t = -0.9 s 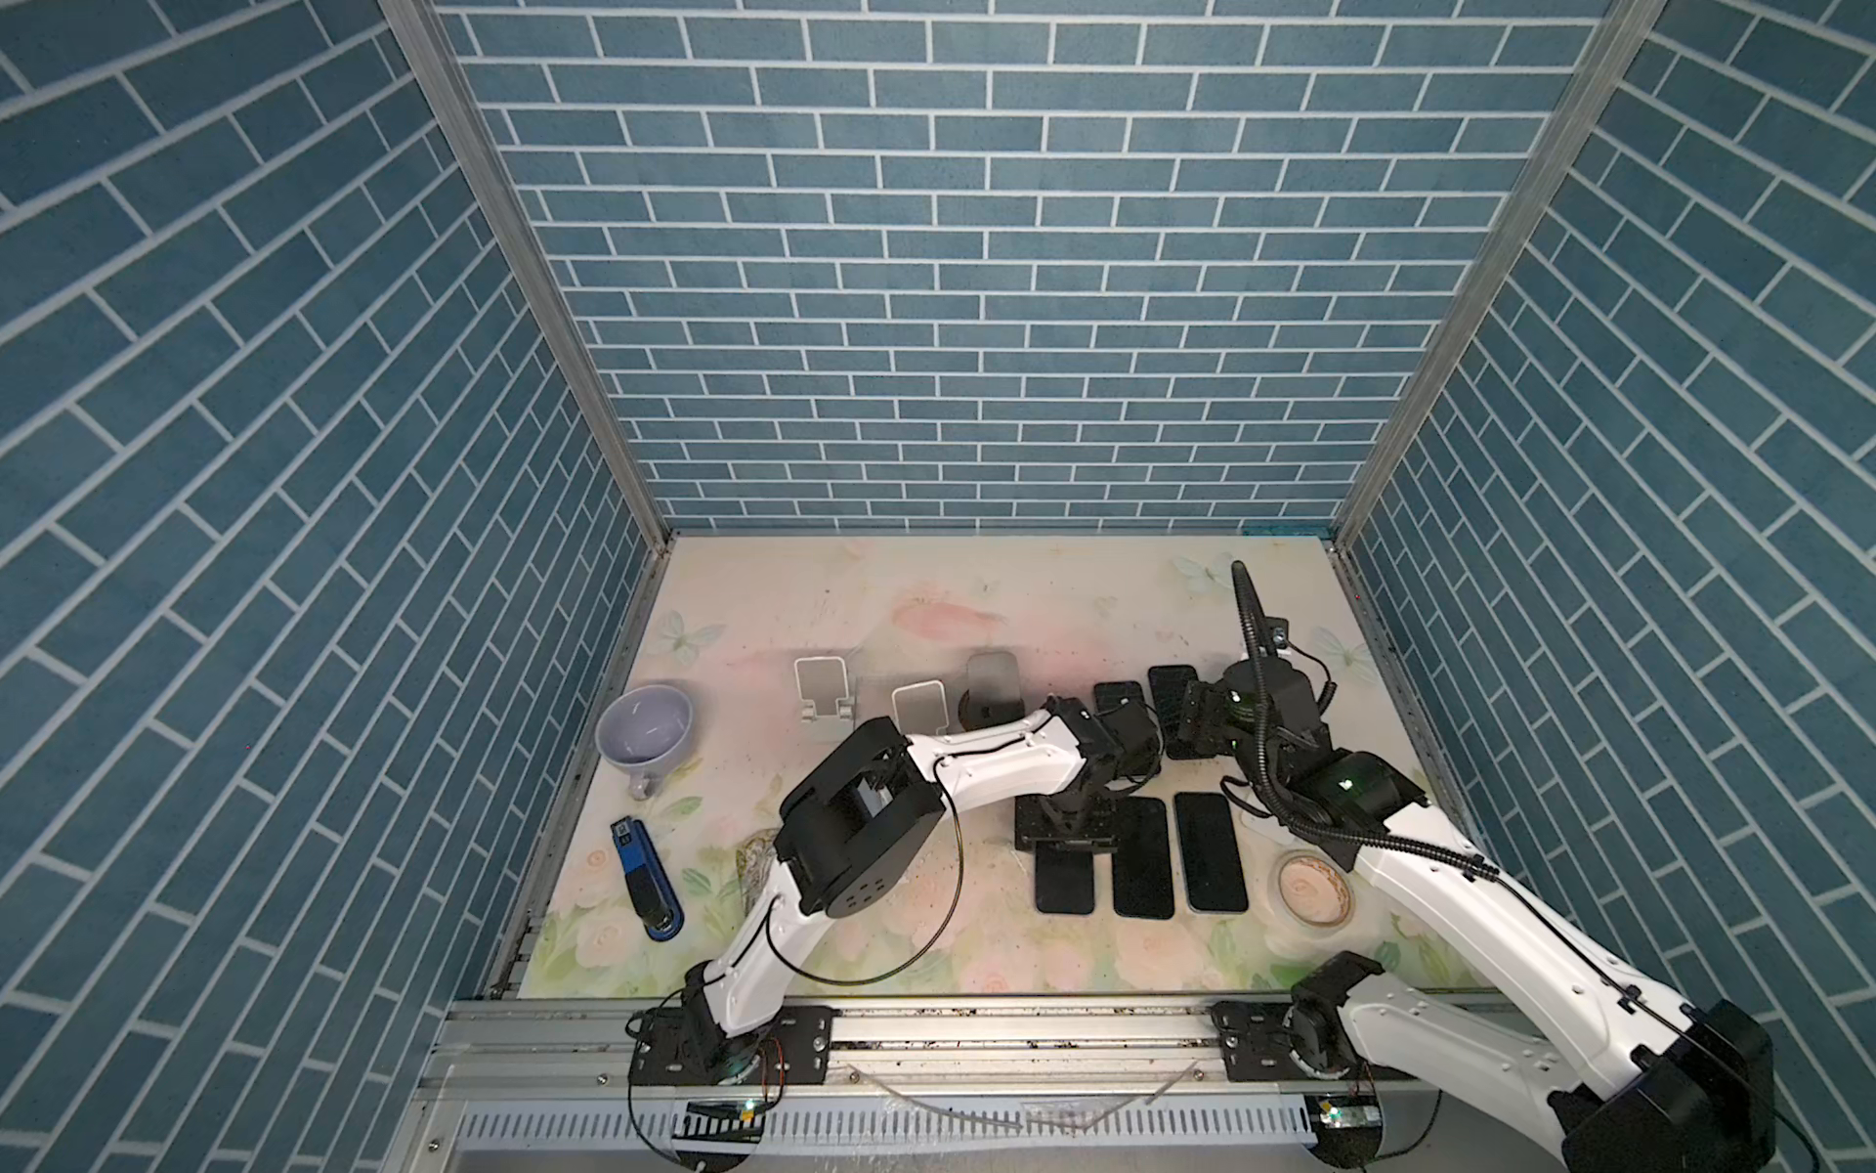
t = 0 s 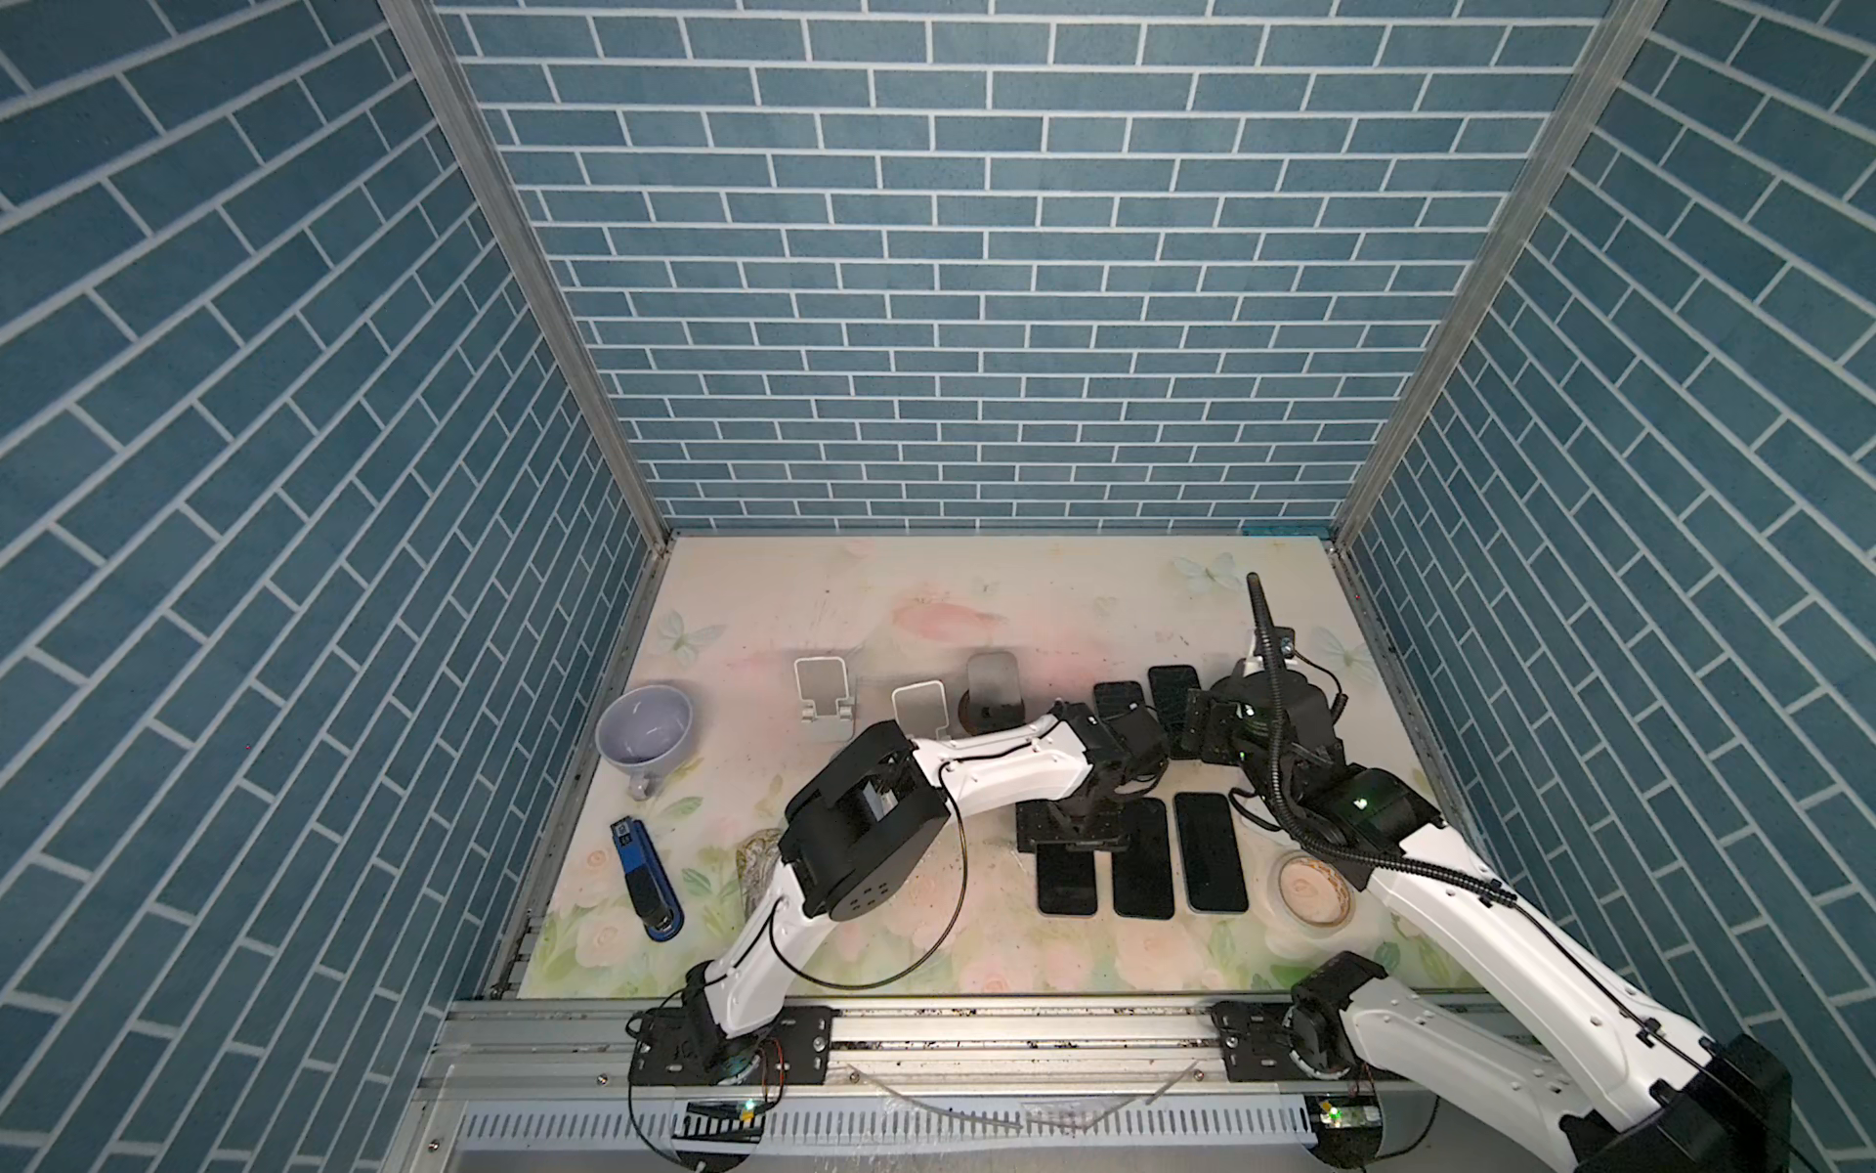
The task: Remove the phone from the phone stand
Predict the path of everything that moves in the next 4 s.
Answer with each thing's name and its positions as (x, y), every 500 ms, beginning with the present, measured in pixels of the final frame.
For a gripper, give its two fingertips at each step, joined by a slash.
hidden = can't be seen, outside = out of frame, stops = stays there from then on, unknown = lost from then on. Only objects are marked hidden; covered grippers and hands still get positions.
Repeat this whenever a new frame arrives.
robot's left gripper: (1036, 847)/(1099, 846) (1024, 827)/(1099, 829) (993, 720)/(1076, 728) (822, 665)/(912, 664) (718, 688)/(806, 677) (705, 707)/(789, 703) stops
robot's right gripper: (1191, 694)/(1260, 702) (1189, 695)/(1257, 702) (1185, 687)/(1265, 693) (1249, 671)/(1331, 686) (1311, 676)/(1391, 707) (1306, 699)/(1380, 733) (1279, 682)/(1348, 707) (1269, 666)/(1339, 682) (1266, 664)/(1336, 678)

